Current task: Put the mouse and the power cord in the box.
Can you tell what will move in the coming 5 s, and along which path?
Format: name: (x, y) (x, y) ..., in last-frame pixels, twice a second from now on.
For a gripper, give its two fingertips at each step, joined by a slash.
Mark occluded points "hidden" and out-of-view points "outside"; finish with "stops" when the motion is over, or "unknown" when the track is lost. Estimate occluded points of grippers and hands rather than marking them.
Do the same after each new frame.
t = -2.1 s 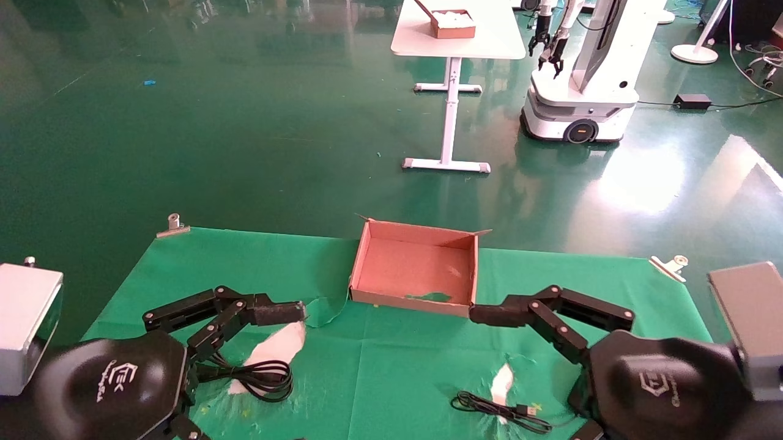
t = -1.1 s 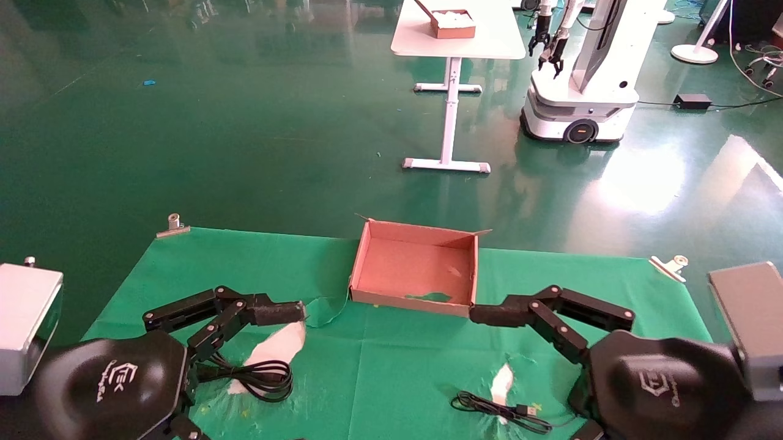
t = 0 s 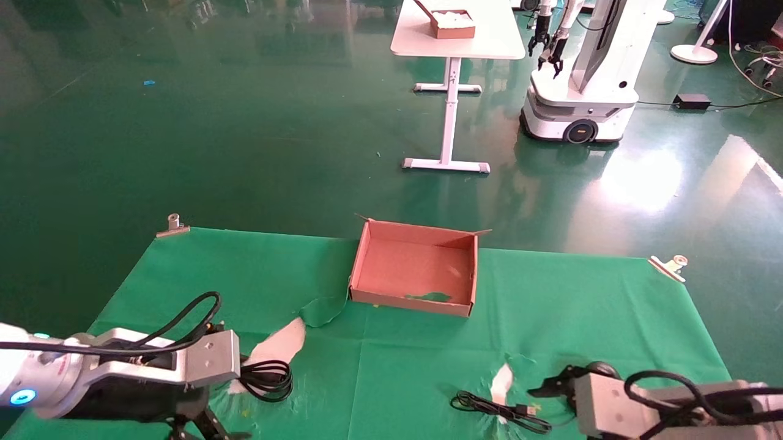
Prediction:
black coiled power cord: (240, 378) (240, 377) (241, 376) (241, 375) (242, 373) (243, 372) (244, 367) (245, 360) (246, 357) (312, 305) (378, 253)
black wired mouse: (593, 389) (593, 389) (593, 389) (593, 389) (593, 389) (593, 389) (593, 389) (593, 389) (593, 389) (597, 368) (601, 347)
robot's left gripper: (246, 431)/(248, 372) (237, 397)/(239, 348) (236, 384)/(235, 338) (240, 382)/(238, 337) (240, 381)/(238, 336) (241, 381)/(238, 336) (242, 377)/(240, 340) (243, 368)/(242, 349) (244, 363)/(243, 355) (242, 348)/(241, 341) (329, 277)/(327, 271)
robot's right gripper: outside/(532, 397) outside/(547, 399) outside/(548, 402) outside/(528, 391) (512, 437)/(509, 383) (513, 433)/(512, 382) (512, 431)/(511, 387) (510, 421)/(509, 397) (509, 412)/(508, 404) (513, 390)/(513, 386) (557, 302)/(558, 298)

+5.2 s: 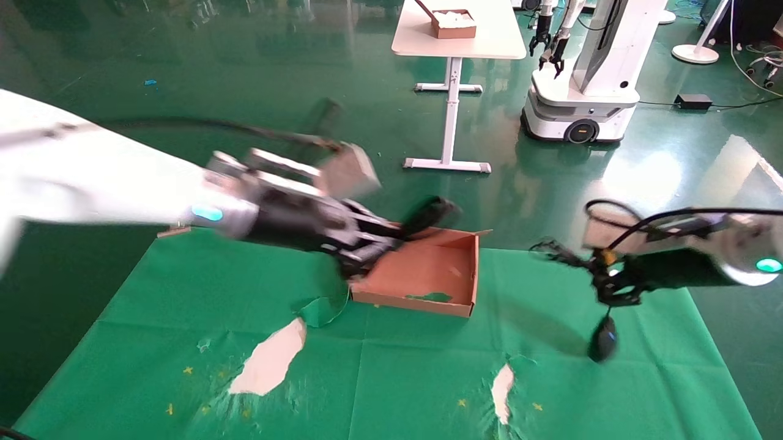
black coiled power cord: (405, 232) (406, 241) (407, 250) (412, 260) (416, 270) (420, 277) stops
black wired mouse: (602, 339) (595, 329) (583, 319) (549, 304) (514, 290) (481, 279) (450, 283) (424, 286) stops
robot's left gripper: (374, 261)/(372, 255) (396, 253)/(396, 246) (396, 251)/(396, 243) (381, 241)/(381, 223) (267, 202)/(257, 169) (241, 205)/(225, 165) stops
robot's right gripper: (586, 276)/(587, 273) (635, 266)/(637, 262) (619, 256)/(620, 252) (586, 242)/(587, 238) (530, 219)/(531, 215) (451, 215)/(451, 212) (411, 230)/(411, 227) (434, 233)/(434, 229) (432, 236)/(432, 226) (422, 277)/(427, 250) (407, 321)/(422, 278)

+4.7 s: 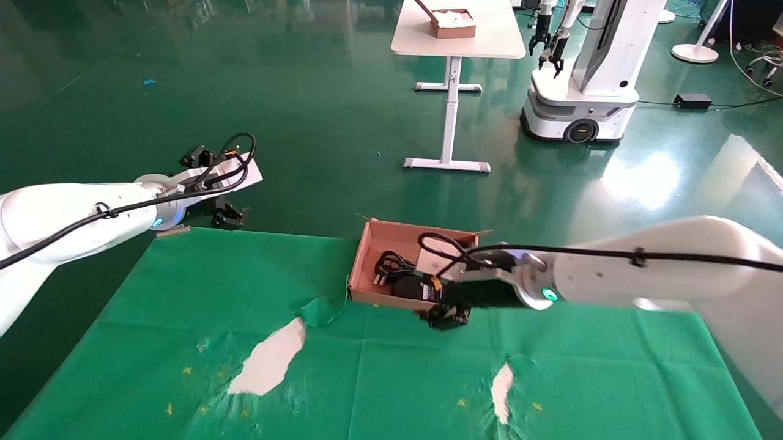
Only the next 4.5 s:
robot's left gripper: (241, 206)/(224, 165) (242, 208)/(225, 167) (283, 256)/(263, 219) (329, 291)/(304, 255) (344, 309)/(321, 264) (319, 375)/(307, 295) outside/(289, 342) outside/(293, 332) (294, 438)/(294, 328) (295, 436)/(294, 328)
robot's right gripper: (415, 299)/(423, 264) (405, 330)/(423, 283) (418, 348)/(438, 289) (463, 399)/(473, 306) (477, 421)/(484, 315) stops

